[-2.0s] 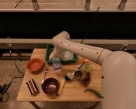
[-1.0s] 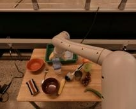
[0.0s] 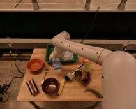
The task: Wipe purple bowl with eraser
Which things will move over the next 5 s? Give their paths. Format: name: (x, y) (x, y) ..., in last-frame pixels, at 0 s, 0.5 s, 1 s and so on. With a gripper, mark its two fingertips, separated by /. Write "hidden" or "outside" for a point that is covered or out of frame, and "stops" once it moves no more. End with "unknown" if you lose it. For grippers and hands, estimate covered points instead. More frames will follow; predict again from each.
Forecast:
robot's right gripper: (65, 61)/(51, 61) (65, 61)/(51, 61) (55, 60)/(42, 63) (44, 62)/(30, 68) (44, 69)/(31, 76) (45, 74)/(31, 82) (43, 77)/(30, 85) (42, 78)/(28, 86) (42, 78)/(28, 86) (42, 78)/(28, 86) (41, 79)/(28, 88)

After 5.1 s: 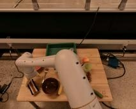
striped eraser: (33, 87) (37, 87) (34, 91) stops
robot's right gripper: (41, 80)/(28, 88) (37, 83)/(34, 85) (35, 84)/(34, 84) (35, 81)/(32, 83) (40, 79)/(27, 85) (43, 80)/(27, 86) (44, 82)/(28, 87) (45, 84)/(30, 89) (45, 85)/(30, 89) (46, 85)/(31, 90) (44, 86)/(34, 90)

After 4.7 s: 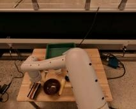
striped eraser: (34, 91) (35, 90) (35, 89) (35, 88) (34, 84) (35, 79) (42, 73) (51, 75) (56, 79) (54, 83) (48, 84)
robot's right gripper: (46, 85)/(32, 90) (41, 87)/(35, 89) (38, 87)/(37, 87) (36, 83)/(35, 83) (35, 79)/(34, 79) (36, 74)/(35, 75) (44, 69)/(43, 69) (53, 68)/(52, 69) (58, 74)/(57, 74) (56, 78)/(55, 78) (49, 78)/(48, 79)

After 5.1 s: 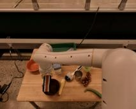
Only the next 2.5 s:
striped eraser: (47, 84) (49, 79) (53, 79) (56, 80) (55, 84) (50, 85)
purple bowl: (51, 87) (49, 87) (51, 86) (53, 84) (55, 85) (53, 87)
yellow corn cob: (62, 87) (62, 87) (62, 87) (62, 87) (64, 88) (65, 88)
robot's right gripper: (48, 78)/(47, 78) (49, 74)/(48, 74) (53, 72)/(52, 72) (57, 74)/(57, 74) (57, 79)/(56, 79) (51, 80)/(50, 80)

